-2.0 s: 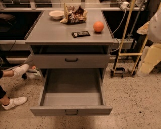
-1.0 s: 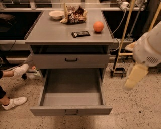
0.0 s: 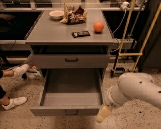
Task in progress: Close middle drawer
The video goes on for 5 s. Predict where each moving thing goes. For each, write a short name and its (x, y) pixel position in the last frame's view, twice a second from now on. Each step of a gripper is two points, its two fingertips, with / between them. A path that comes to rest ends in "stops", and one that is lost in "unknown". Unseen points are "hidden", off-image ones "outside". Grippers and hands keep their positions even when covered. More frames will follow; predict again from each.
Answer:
robot gripper: (98, 122)/(105, 91) (94, 128)/(103, 100) (93, 128)/(102, 104) (93, 128)/(101, 106) (93, 128)/(99, 104) (93, 128)/(99, 103) (93, 128)/(99, 103) (96, 128)/(103, 106) (104, 128)/(111, 109) (105, 128)/(110, 109) (104, 128)/(105, 109)

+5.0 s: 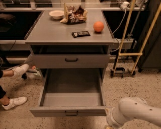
gray drawer with black handle: (72, 93) (72, 93) (72, 93) (72, 91) (72, 88) (72, 83) (72, 80) (73, 79) (73, 79) (73, 76) (73, 74)
robot gripper: (104, 128)/(105, 109) (106, 128)/(101, 113) (106, 128)/(101, 111) (103, 128)/(99, 108) (98, 126)/(98, 102) (93, 116)/(94, 93) (88, 109)/(90, 86) (89, 108)/(91, 86) (92, 106)/(95, 86) (94, 101)/(98, 82) (94, 95)/(98, 78)

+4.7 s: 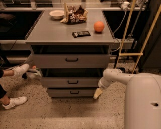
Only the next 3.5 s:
robot gripper: (95, 99)/(99, 80) (94, 94)/(98, 77) (97, 92)/(102, 76) (102, 91)/(107, 76) (107, 90)/(113, 76) (107, 90)/(115, 74) (116, 95)/(125, 77) (133, 106)/(144, 86)

